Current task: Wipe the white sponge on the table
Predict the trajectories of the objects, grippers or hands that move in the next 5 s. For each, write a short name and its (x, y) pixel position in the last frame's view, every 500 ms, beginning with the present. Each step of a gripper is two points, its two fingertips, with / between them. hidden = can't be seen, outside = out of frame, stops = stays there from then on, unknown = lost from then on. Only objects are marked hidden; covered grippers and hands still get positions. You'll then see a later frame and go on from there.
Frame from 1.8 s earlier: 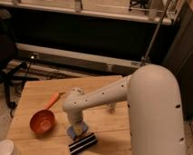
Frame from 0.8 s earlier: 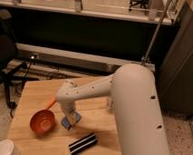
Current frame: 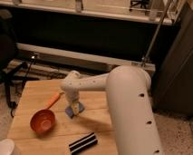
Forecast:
blue sponge: (75, 110) (84, 104) (93, 103) (98, 108) (99, 116) (96, 123) (90, 127) (83, 131) (76, 132) (72, 127) (71, 121)
robot's right gripper: (73, 109)/(70, 102) (83, 104)/(80, 98) (91, 103)/(89, 96) (96, 108)/(94, 101) (98, 117)/(96, 109) (95, 123)/(93, 115) (89, 128)/(86, 120) (82, 132)/(79, 123) (75, 132)/(72, 124) (71, 128)/(67, 121) (70, 121)/(67, 115)

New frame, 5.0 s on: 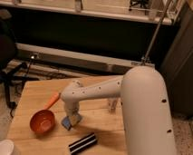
blue sponge: (71, 121) (74, 115) (77, 108) (85, 103) (94, 106) (98, 112) (98, 120) (93, 128) (84, 132) (76, 131) (73, 126)
black eraser with white stripes: (83, 144) (83, 144) (83, 144) (83, 144) (83, 144) (83, 144) (83, 144) (80, 147) (77, 149) stops
robot's right gripper: (70, 121)/(67, 115) (73, 113)/(69, 107) (75, 107)/(72, 101) (84, 105)/(82, 99) (92, 106)/(91, 99) (97, 112)/(96, 105) (96, 120)/(95, 112) (93, 130)/(91, 122) (82, 133)/(80, 125) (75, 132)/(72, 124) (71, 127)/(67, 120)

